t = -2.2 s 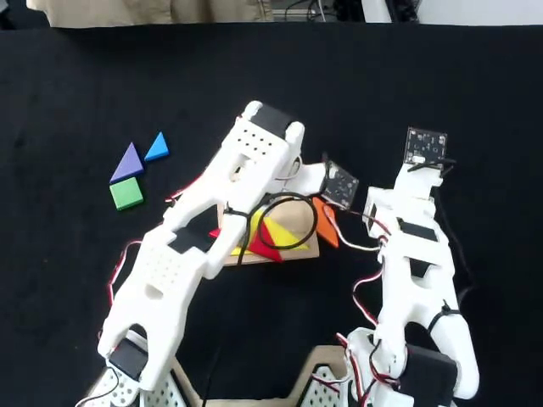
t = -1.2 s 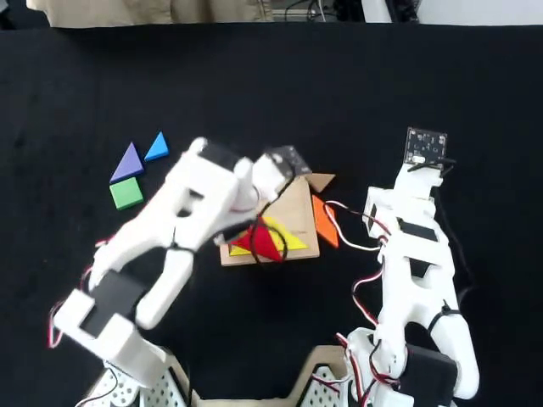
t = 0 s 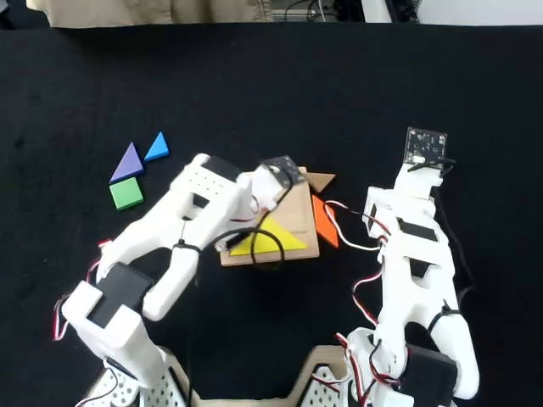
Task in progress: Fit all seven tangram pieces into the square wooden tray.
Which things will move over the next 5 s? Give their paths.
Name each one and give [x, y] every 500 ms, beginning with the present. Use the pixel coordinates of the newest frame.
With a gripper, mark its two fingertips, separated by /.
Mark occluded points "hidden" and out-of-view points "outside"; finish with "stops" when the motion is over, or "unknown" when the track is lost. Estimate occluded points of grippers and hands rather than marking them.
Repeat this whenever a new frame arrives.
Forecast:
large red triangle: [238, 220] [241, 213] [244, 205] [247, 197] [240, 194] [237, 193] [237, 193] [236, 191] [234, 188] stops
left gripper: [231, 222]/[243, 232] [229, 213]/[242, 222] [227, 204]/[241, 212] [225, 195]/[240, 202] [144, 228]/[156, 231] [115, 252]/[126, 254] [117, 259]/[128, 260] stops
right gripper: [392, 242]/[402, 243] [392, 242]/[402, 243] [392, 242]/[402, 243] [392, 242]/[402, 243] [312, 220]/[322, 218] [261, 210]/[270, 206] [245, 206]/[254, 201] [245, 202]/[255, 197] [250, 198]/[259, 193] [254, 194]/[264, 189] [256, 186]/[265, 181]

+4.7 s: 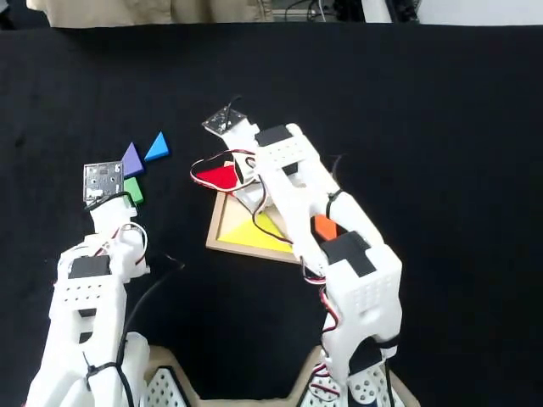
large red triangle: [232, 185] [234, 186] [234, 187] [235, 187] [234, 187] [227, 187] [228, 188] [228, 190] [231, 197] [232, 201] [236, 201]
right gripper: [255, 194]/[264, 189] [256, 181]/[266, 176] [248, 171]/[258, 166] [250, 172]/[259, 167] [258, 180]/[267, 175] [250, 192]/[260, 187] [243, 172]/[253, 167] [239, 174]/[248, 169] [252, 172]/[261, 166] [228, 179]/[238, 174] [222, 189]/[232, 184]

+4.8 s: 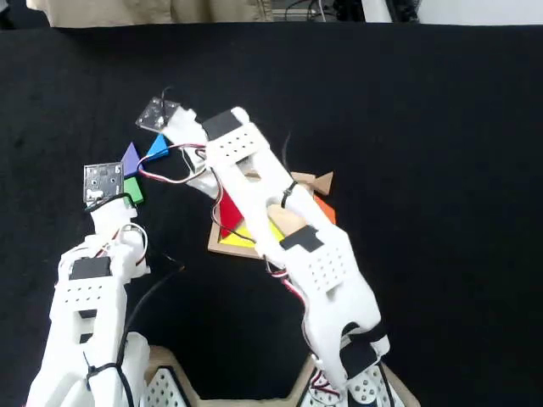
large red triangle: [232, 201] [242, 201] [248, 203] [234, 211] [224, 221] [221, 226] stops
square wooden tray: [262, 214] [265, 214] [266, 215] [260, 216] [251, 222] stops
large yellow triangle: [260, 237] [261, 237] [261, 237] [257, 239] [251, 245] [250, 249] stops
orange parallelogram: [325, 221] [325, 221] [325, 221] [325, 221] [325, 221] [325, 221] [325, 221] [325, 221] [325, 220] [335, 219] [340, 218]
left gripper: [120, 259]/[132, 261] [120, 259]/[132, 261] [120, 259]/[132, 261] [120, 259]/[132, 261] [120, 259]/[132, 261] [120, 256]/[142, 249] [120, 254]/[151, 241] stops
right gripper: [209, 190]/[218, 185] [243, 187]/[252, 182] [267, 186]/[276, 181] [249, 194]/[258, 189] [235, 200]/[244, 195] [273, 186]/[284, 181] [314, 192]/[331, 189] [318, 211]/[342, 208] [315, 215]/[338, 212] [323, 210]/[343, 207] [328, 208]/[347, 205]

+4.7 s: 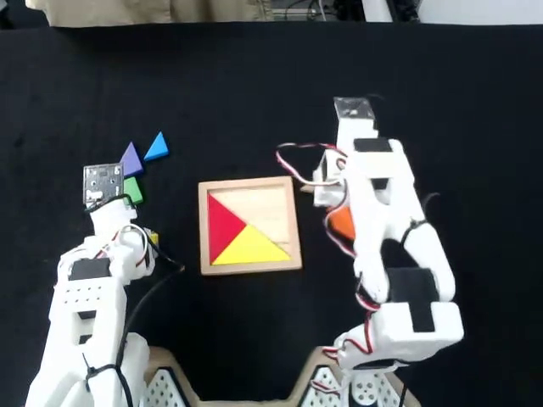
large red triangle: [221, 226] [221, 226] [221, 226] [221, 226] [221, 226] [223, 226] [230, 225] [234, 225] stops
square wooden tray: [249, 226] [249, 226] [249, 226] [249, 226] [249, 226] [251, 225] [257, 225] [261, 226] stops
large yellow triangle: [250, 249] [250, 249] [250, 249] [250, 249] [250, 249] [252, 249] [258, 249] stops
orange parallelogram: [341, 218] [339, 218] [338, 218] [318, 216] [286, 216] [278, 224] [283, 227] [286, 227] [288, 229] stops
right gripper: [328, 207]/[348, 204] [327, 209]/[347, 206] [326, 210]/[345, 207] [307, 210]/[326, 205] [274, 212]/[294, 205] [265, 220]/[284, 213] [263, 218]/[285, 212] [262, 209]/[284, 203] [267, 207]/[287, 201] [272, 204]/[291, 199] [280, 202]/[298, 197]

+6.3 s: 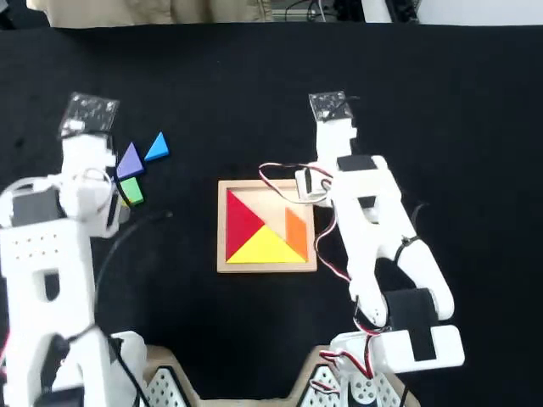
left gripper: [92, 203]/[126, 208] [101, 168]/[141, 176] [107, 157]/[145, 163] [111, 157]/[148, 162] [114, 155]/[150, 159] [115, 155]/[152, 161] [114, 157]/[149, 164] [111, 161]/[148, 172] [111, 159]/[149, 170] [116, 156]/[150, 162] [114, 160]/[148, 174]

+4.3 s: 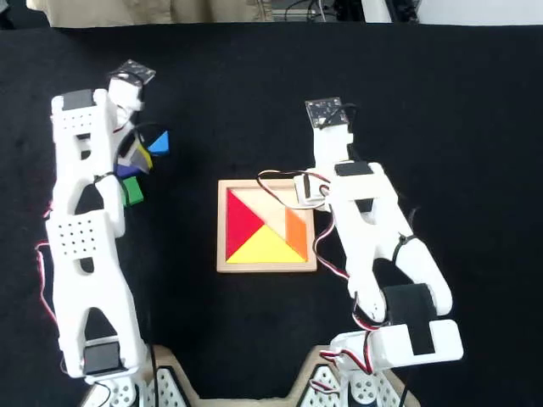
purple triangle: [125, 165] [125, 166] [123, 168] [119, 170] [119, 170] [119, 170] [117, 169] [115, 164] [126, 157] [185, 155] [268, 192]
left gripper: [112, 158]/[149, 168] [115, 159]/[149, 169] [112, 163]/[147, 181] [109, 164]/[142, 185] [109, 164]/[141, 185] [109, 164]/[138, 184] [108, 163]/[136, 183] [107, 156]/[134, 172] [119, 145]/[145, 154] [181, 142]/[205, 147] [260, 178]/[284, 183]
right gripper: [314, 205]/[330, 202] [314, 205]/[330, 202] [314, 205]/[330, 202] [314, 205]/[330, 202] [314, 205]/[330, 202] [314, 205]/[330, 202] [314, 205]/[330, 202] [314, 205]/[330, 202] [317, 205]/[333, 202] [339, 202]/[355, 200] [384, 196]/[400, 198]

